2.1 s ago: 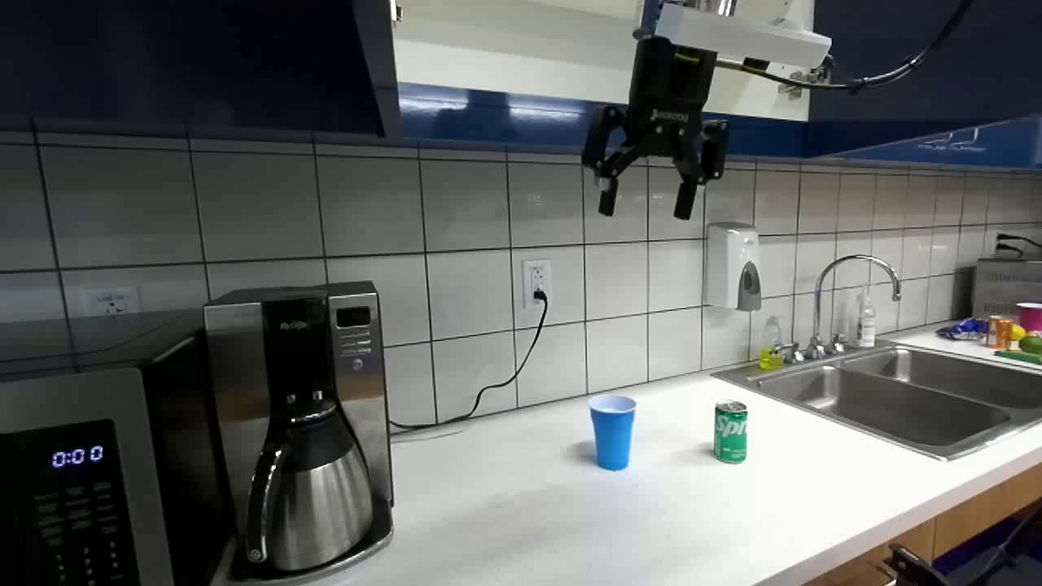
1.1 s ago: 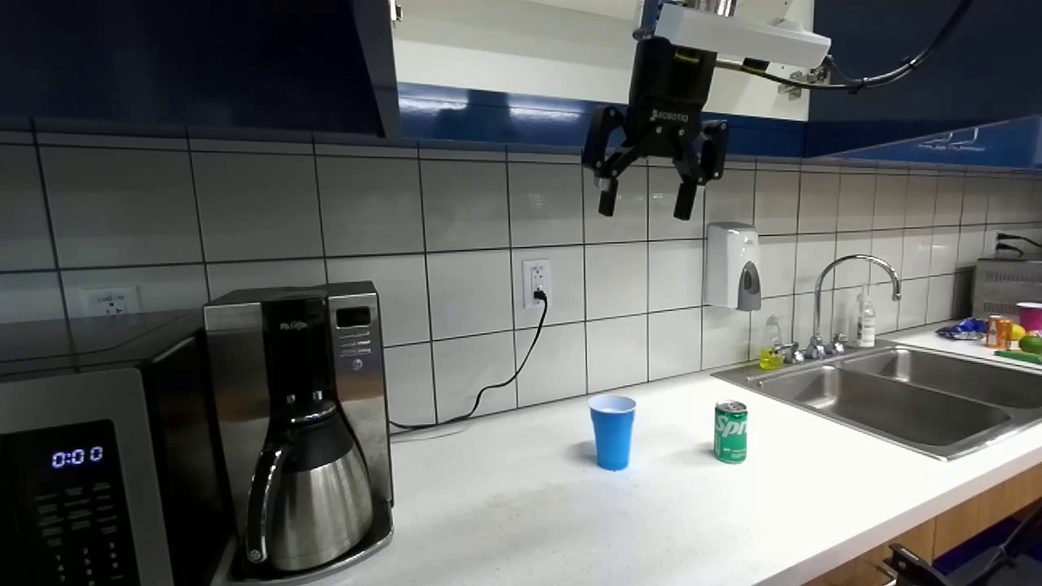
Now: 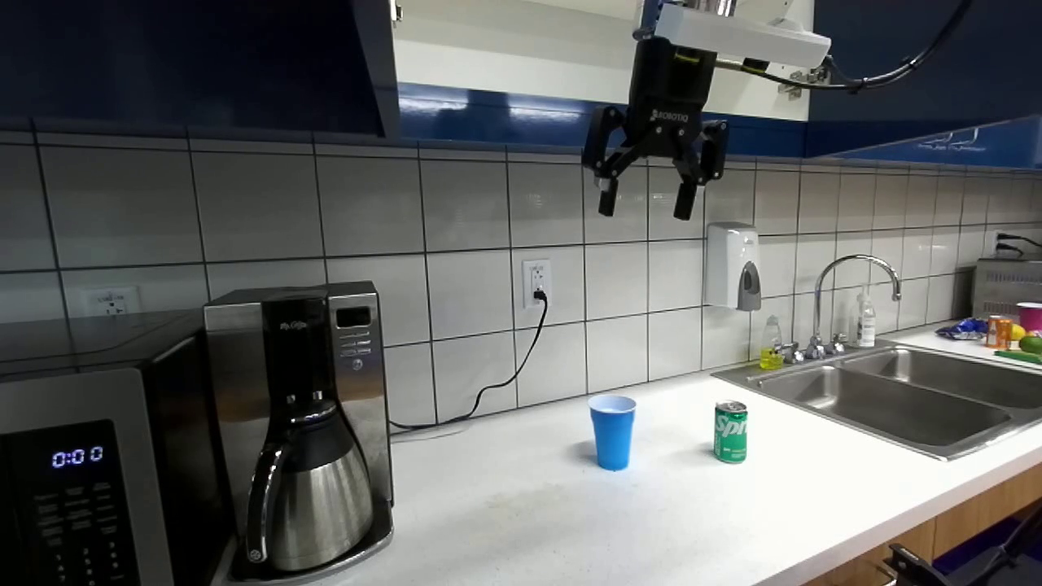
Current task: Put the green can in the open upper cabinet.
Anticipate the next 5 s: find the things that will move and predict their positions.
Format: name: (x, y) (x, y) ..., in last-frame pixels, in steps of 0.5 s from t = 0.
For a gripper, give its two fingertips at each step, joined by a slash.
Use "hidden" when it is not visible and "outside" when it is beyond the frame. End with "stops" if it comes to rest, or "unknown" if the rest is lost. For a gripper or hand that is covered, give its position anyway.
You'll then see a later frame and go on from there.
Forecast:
gripper: (677, 217)/(609, 215) (677, 217)/(609, 215) (677, 217)/(609, 215) (678, 219)/(610, 217) (687, 224)/(621, 225) (710, 255)/(645, 258) (726, 288)/(663, 294) (741, 319)/(681, 327) (737, 338)/(680, 346) (743, 356)/(689, 364) (757, 376)/(705, 384)

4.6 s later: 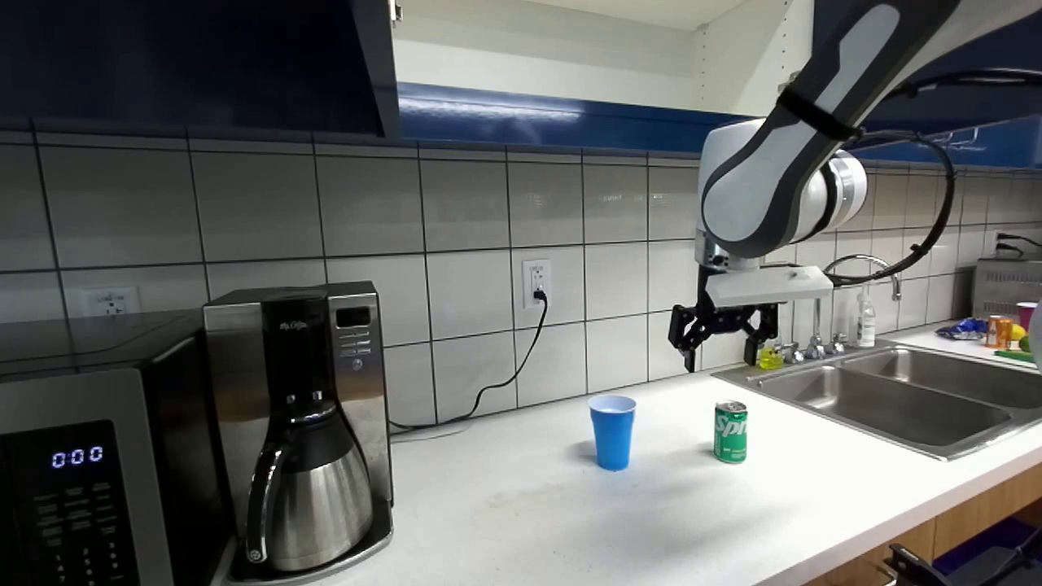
green Sprite can: (731, 431) (731, 431) (731, 431) (731, 431) (731, 431) (731, 431) (730, 431) (729, 431) (729, 430) (724, 428) (703, 432)
gripper: (746, 361)/(692, 369) (761, 379)/(708, 387) (785, 392)/(732, 400) (796, 409)/(744, 418) (792, 413)/(741, 422) (786, 417)/(736, 426) (779, 421)/(730, 429) (766, 424)/(719, 432) (750, 425)/(714, 431) (741, 425)/(711, 430) (722, 430)/(691, 434)

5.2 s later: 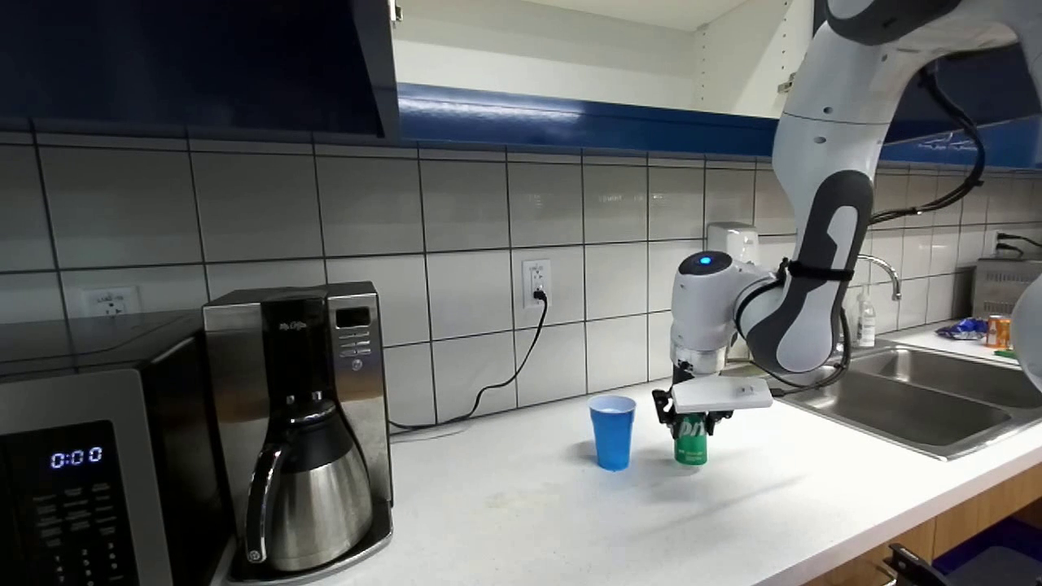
green Sprite can: (690, 435) (666, 433) (659, 383) (652, 328) (644, 271) (625, 209) (604, 154) (582, 106) (567, 68) (560, 43) (553, 34)
gripper: (707, 432)/(676, 436) (683, 428)/(650, 433) (671, 386)/(637, 394) (673, 322)/(637, 331) (665, 264)/(628, 273) (645, 204)/(606, 212) (624, 147)/(584, 153) (602, 99)/(561, 102) (588, 65)/(548, 66) (581, 39)/(541, 39) (574, 28)/(534, 28)

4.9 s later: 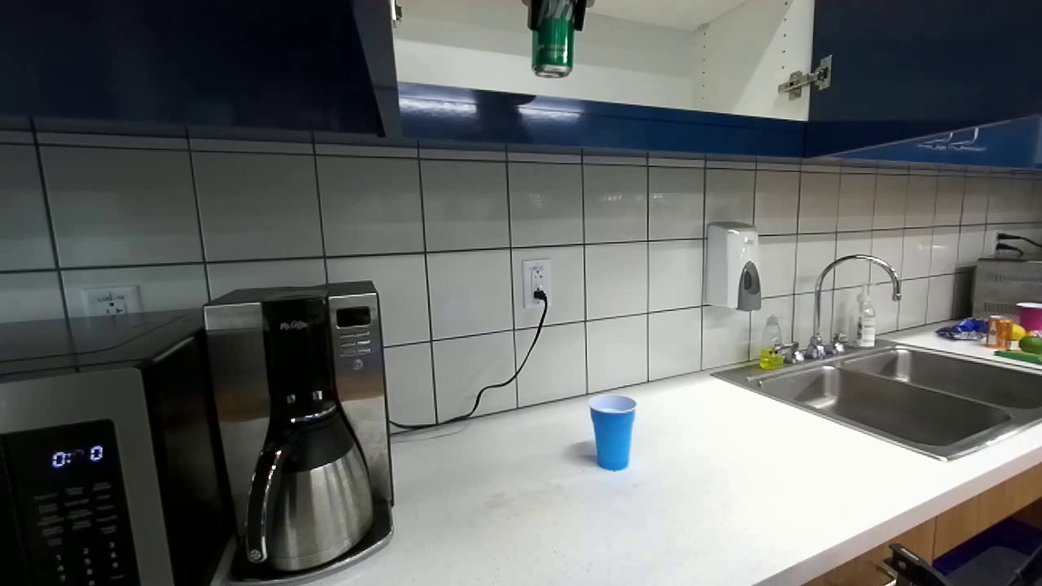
green Sprite can: (554, 34) (549, 34) (544, 44) (539, 54) (538, 60) stops
gripper: (575, 29)/(534, 28) (570, 29)/(531, 29) (564, 34)/(526, 35) (559, 54)/(522, 54) (556, 63)/(521, 63) (564, 55)/(511, 56) (561, 45)/(507, 44) (561, 30)/(505, 27) (573, 14)/(513, 9) (604, 26)/(540, 22) (633, 69)/(567, 68)

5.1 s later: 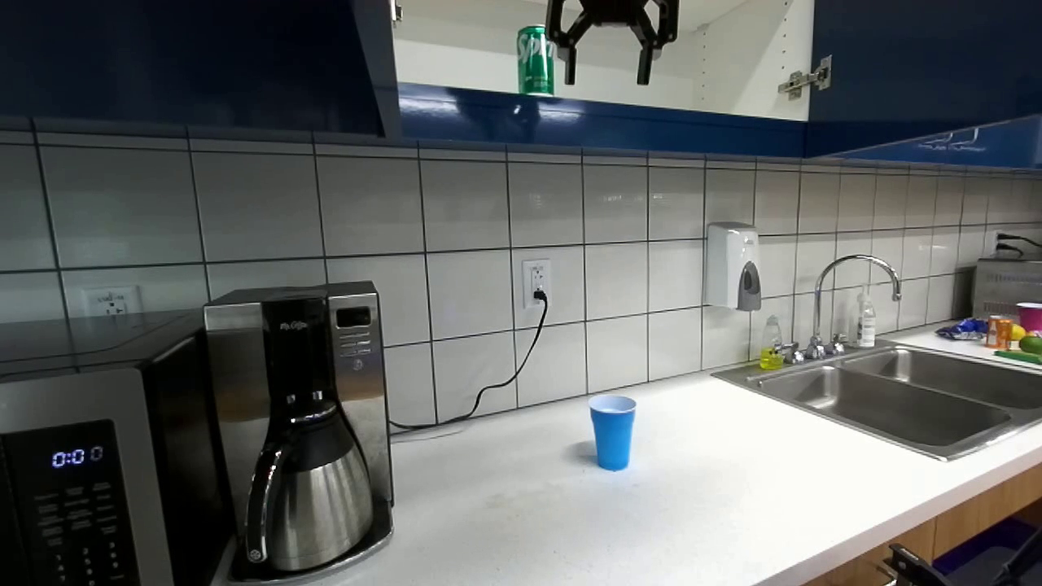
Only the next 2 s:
gripper: (638, 83)/(573, 84) (651, 144)/(588, 148) (660, 201)/(599, 208) (667, 229)/(606, 237) (668, 229)/(607, 237)

